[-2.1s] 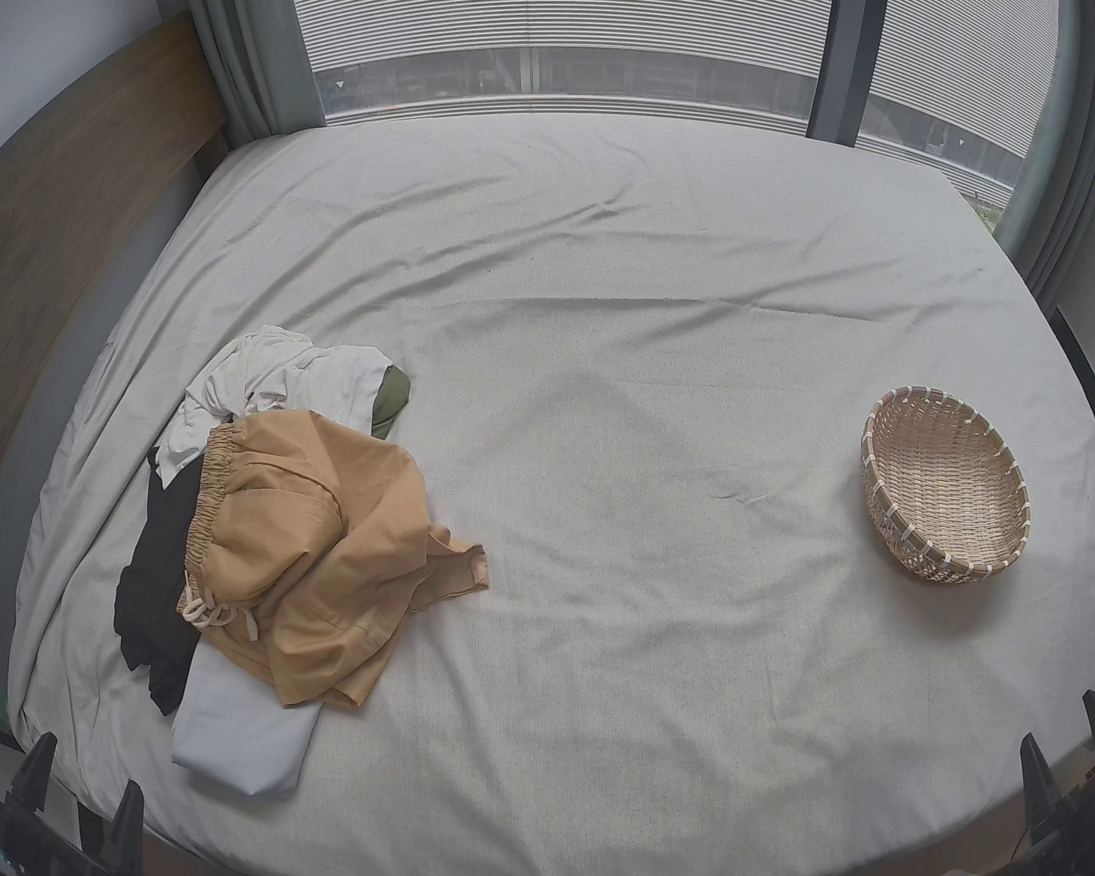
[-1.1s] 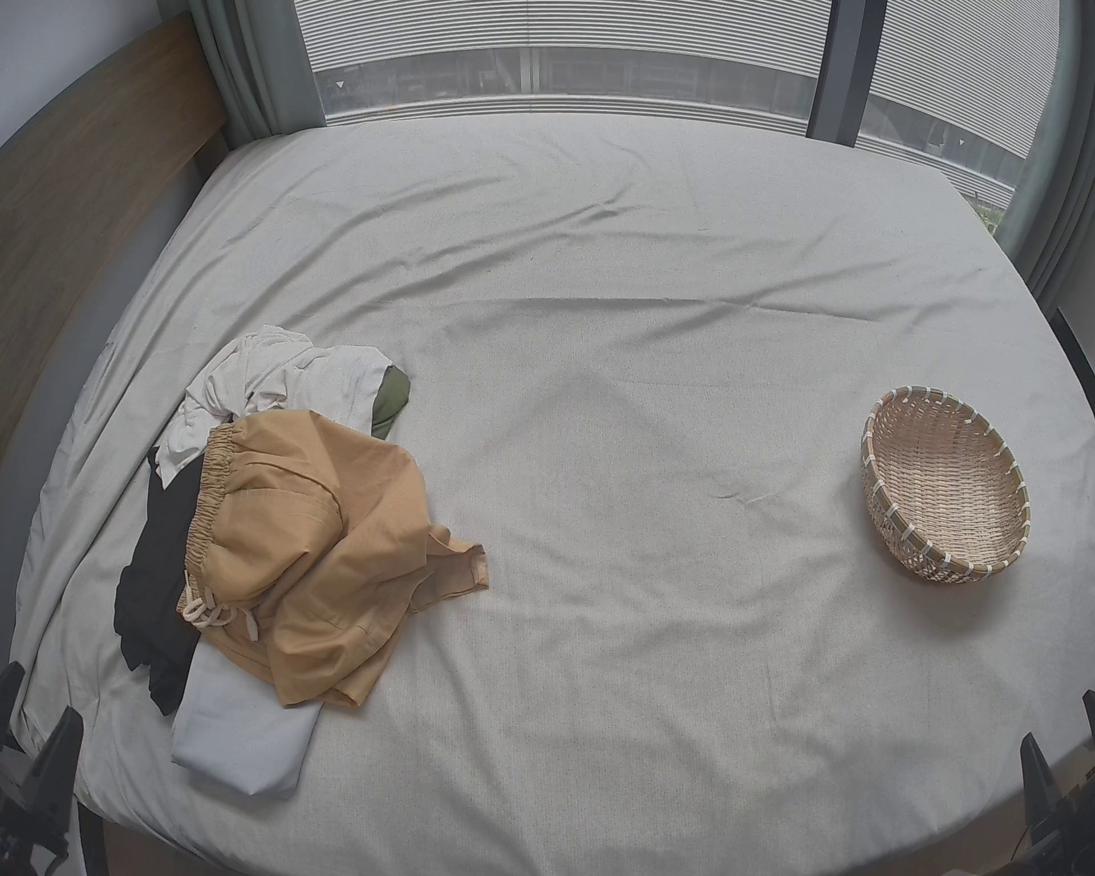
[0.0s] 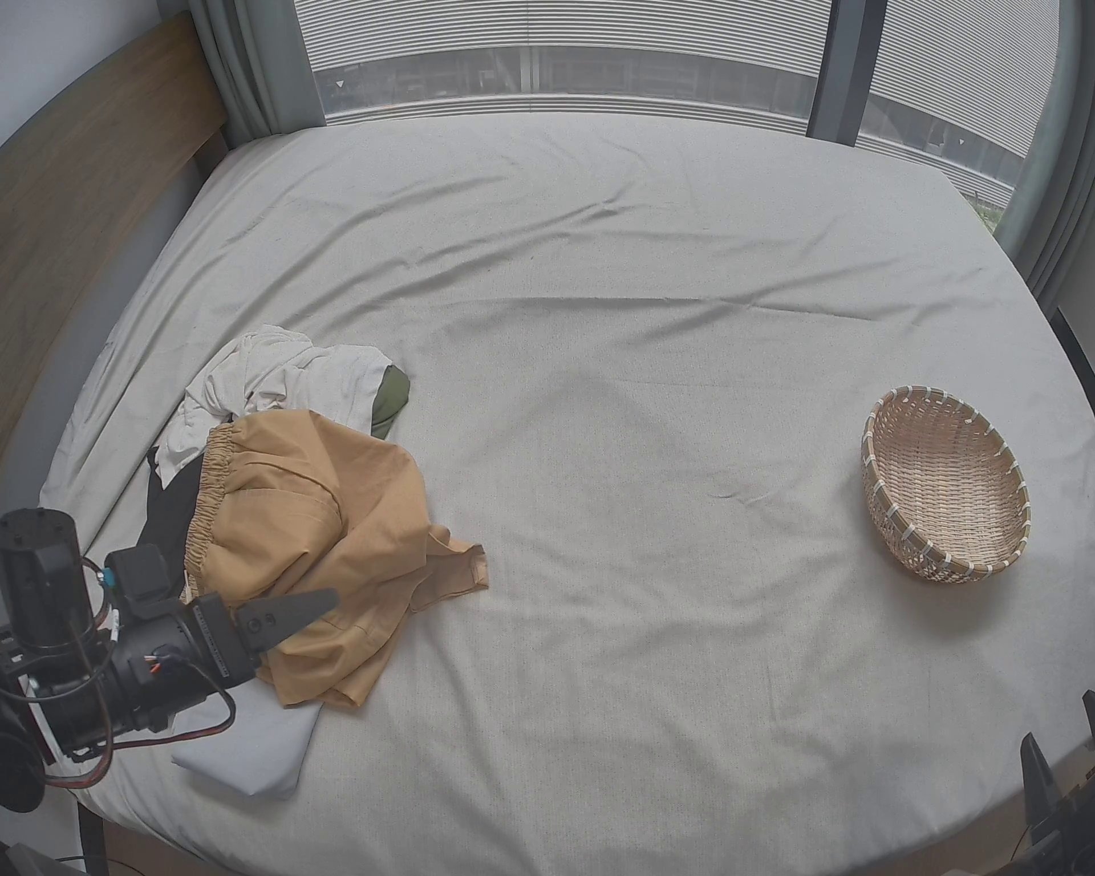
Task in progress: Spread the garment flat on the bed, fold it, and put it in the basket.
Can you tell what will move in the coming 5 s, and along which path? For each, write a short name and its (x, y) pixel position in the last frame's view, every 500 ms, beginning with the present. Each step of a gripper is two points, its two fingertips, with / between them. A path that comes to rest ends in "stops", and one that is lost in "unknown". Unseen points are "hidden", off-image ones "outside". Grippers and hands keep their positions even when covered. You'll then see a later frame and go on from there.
tan drawstring shorts: (317, 547) (317, 547) (317, 547) (318, 545) (323, 539) (327, 533) (367, 544) (432, 568) (497, 591) (514, 602) (517, 609)
robot's left gripper: (277, 626)/(337, 596) (312, 653)/(371, 623) (333, 704)/(390, 680) (339, 714)/(396, 691) (346, 663)/(403, 637) (376, 642)/(380, 641) (439, 609)/(443, 607) (536, 627)/(541, 626) (635, 660)/(640, 660) (653, 680)/(664, 680) (605, 673)/(691, 679)

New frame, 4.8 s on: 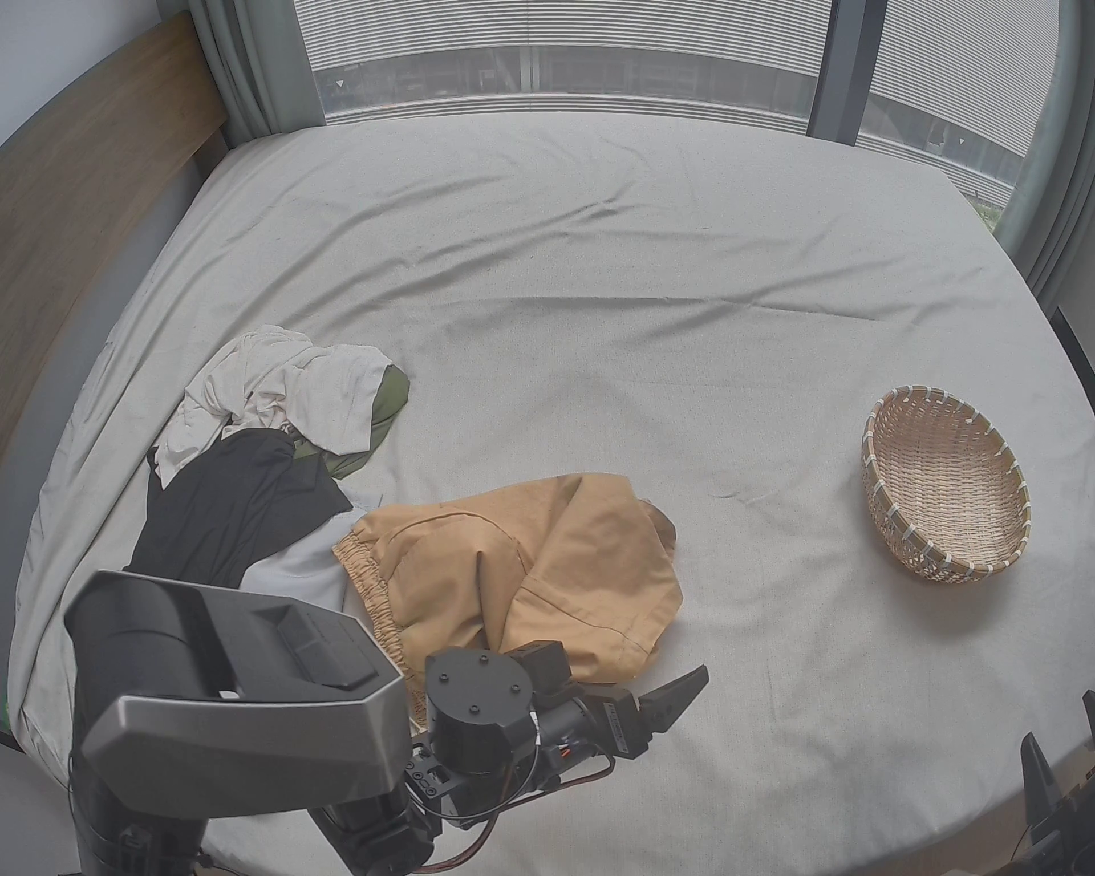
robot's left gripper: (621, 668)/(703, 672) (590, 655)/(681, 662) (546, 647)/(637, 652) (457, 639)/(537, 635) (338, 614)/(398, 587) (354, 592)/(411, 561) (374, 580)/(428, 545) (381, 559)/(431, 519) (403, 550)/(414, 542) (394, 499)/(397, 497) (398, 532)/(407, 527)

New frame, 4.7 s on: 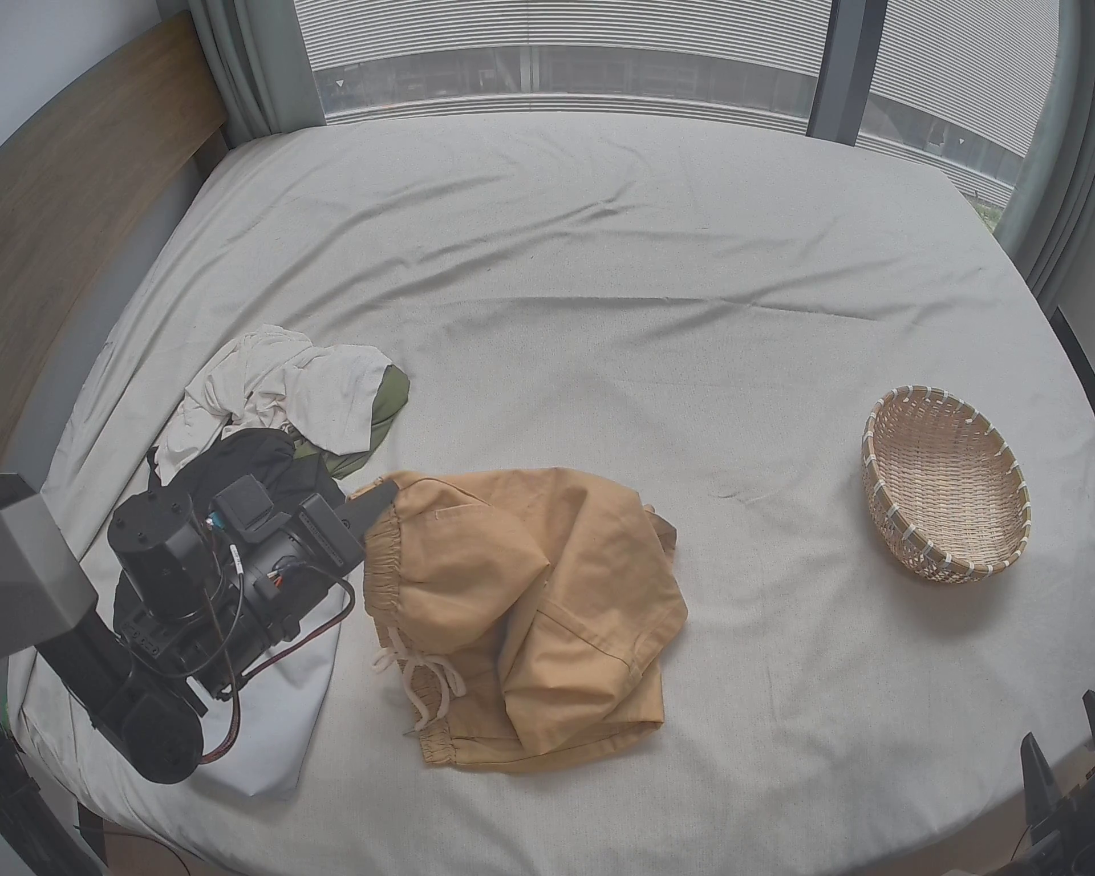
robot's left gripper: (390, 491)/(393, 489) (392, 560)/(438, 537) (401, 547)/(453, 519) (415, 510)/(419, 508) (406, 460)/(410, 459) (408, 467)/(412, 466) (414, 471)/(418, 470) (419, 474)/(423, 473) (417, 473)/(421, 473) (409, 450)/(413, 450) (400, 436)/(404, 435)
robot's right gripper: (1033, 730)/(1090, 690) (1033, 730)/(1090, 690) (1033, 730)/(1090, 690) (1032, 731)/(1090, 689) (1030, 733)/(1090, 689) (1031, 732)/(1090, 687) outside (932, 563)/(966, 559) (734, 634)/(796, 630) (660, 663)/(727, 662) (622, 685)/(691, 687)

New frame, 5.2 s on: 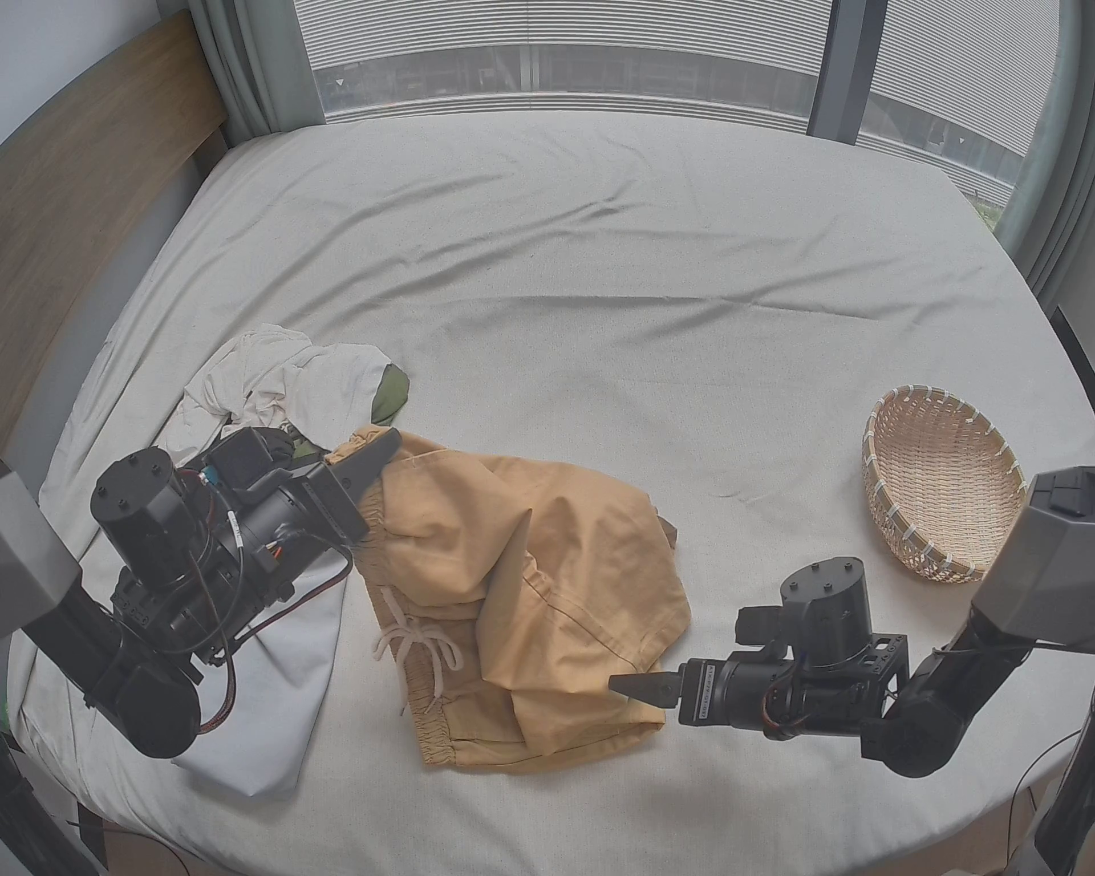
tan drawstring shorts: (517, 599) (515, 599) (513, 599) (512, 599) (511, 599) (509, 599) (508, 599) (506, 599) (491, 595) stops
robot's left gripper: (389, 436)/(392, 435) (380, 441)/(384, 439) (379, 447)/(383, 446) (378, 450)/(381, 449) (357, 446)/(361, 445) (356, 452)/(360, 451) (355, 455)/(359, 454) (348, 450)/(352, 449) (324, 456)/(328, 455) (319, 468)/(322, 466) (319, 472)/(322, 470)
robot's right gripper: (609, 673)/(679, 678) (577, 642)/(645, 651) (585, 623)/(652, 635) (596, 601)/(663, 614) (598, 644)/(666, 651) (572, 657)/(641, 662) (584, 621)/(654, 630) (569, 647)/(640, 652) (503, 597)/(575, 602) (563, 554)/(627, 567) (575, 605)/(641, 614)

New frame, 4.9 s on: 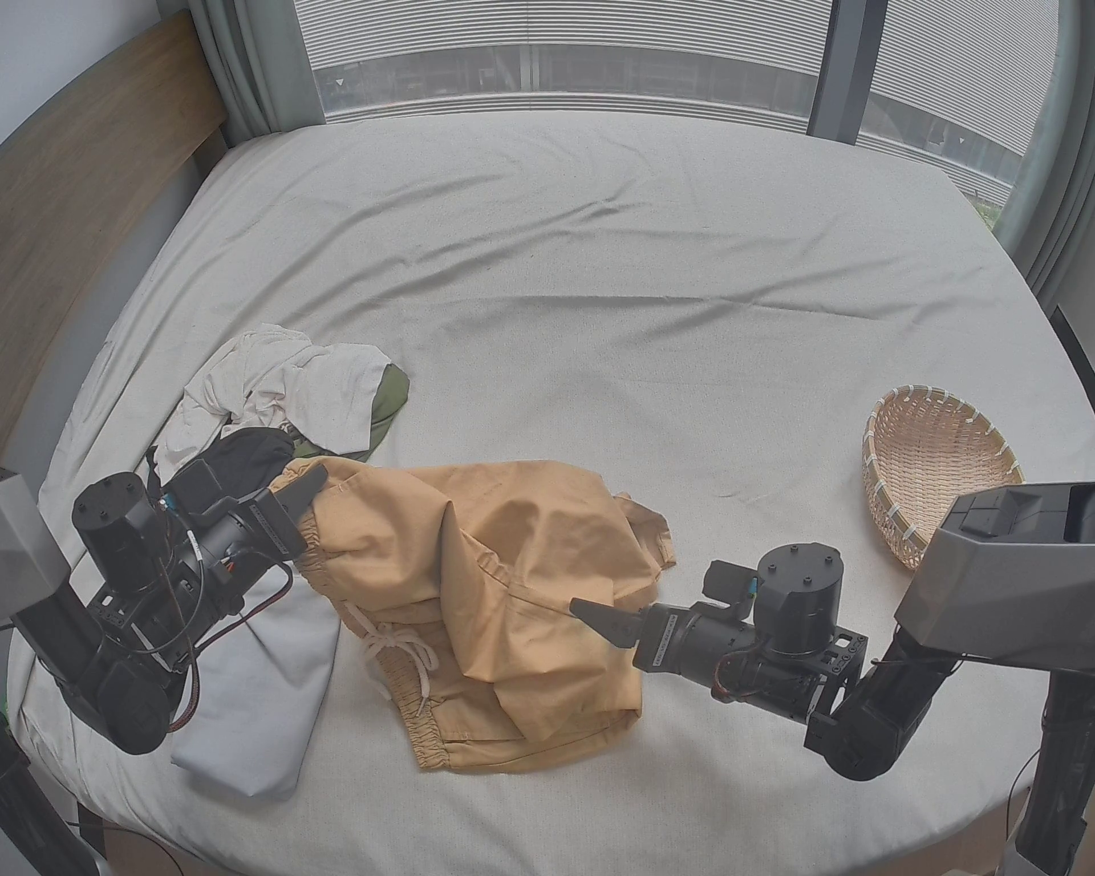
robot's left gripper: (319, 472)/(322, 470) (320, 475)/(323, 473) (319, 481)/(323, 480) (319, 493)/(322, 491) (318, 497)/(322, 496) (319, 500)/(322, 499) (319, 501)/(322, 500) (319, 499)/(322, 498) (317, 498)/(321, 497) (309, 494)/(313, 493) (308, 494)/(311, 492)
robot's right gripper: (576, 600)/(642, 609) (581, 619)/(600, 620) (628, 582)/(632, 583) (548, 581)/(553, 581) (520, 618)/(587, 609) (560, 613)/(628, 608) (554, 630)/(622, 624) (525, 644)/(592, 645) (517, 628)/(579, 638) (543, 602)/(600, 619) (548, 665)/(614, 671)

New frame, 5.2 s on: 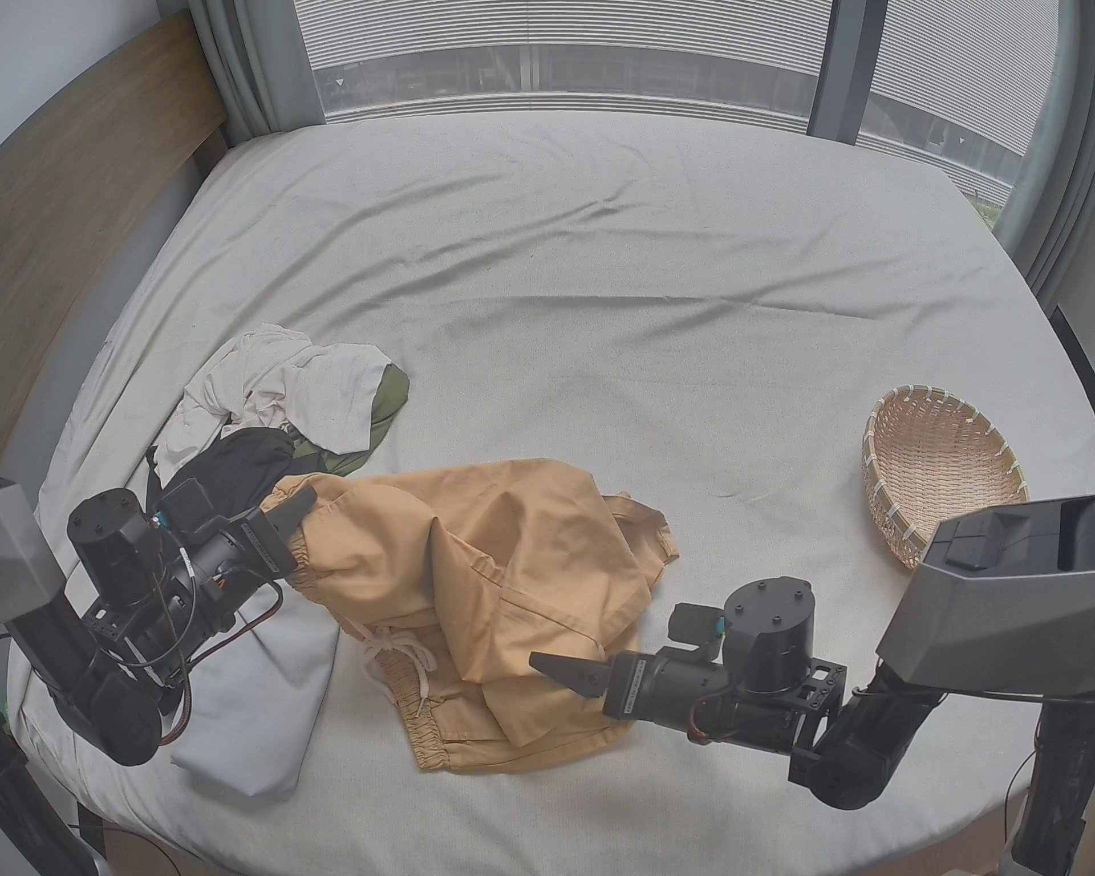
tan drawstring shorts: (481, 599) (481, 599) (481, 599) (480, 598) (479, 597) (479, 597) (485, 592) (517, 564) (549, 536) (567, 516) (576, 499)
robot's left gripper: (307, 492)/(310, 490) (307, 490)/(310, 489) (306, 488)/(310, 487) (304, 486)/(307, 484) (304, 486)/(307, 485) (305, 486)/(308, 484) (304, 486)/(307, 484) (318, 457)/(322, 455) (350, 371)/(353, 370) (308, 333)/(311, 332) (300, 362)/(303, 361)
robot's right gripper: (527, 645)/(593, 653) (526, 654)/(591, 662) (516, 652)/(579, 658) (537, 625)/(596, 633) (549, 595)/(607, 604) (520, 568)/(579, 579) (540, 572)/(551, 575) (606, 519)/(608, 520) (780, 429)/(782, 431) (867, 379)/(868, 381) (898, 371)/(899, 373)

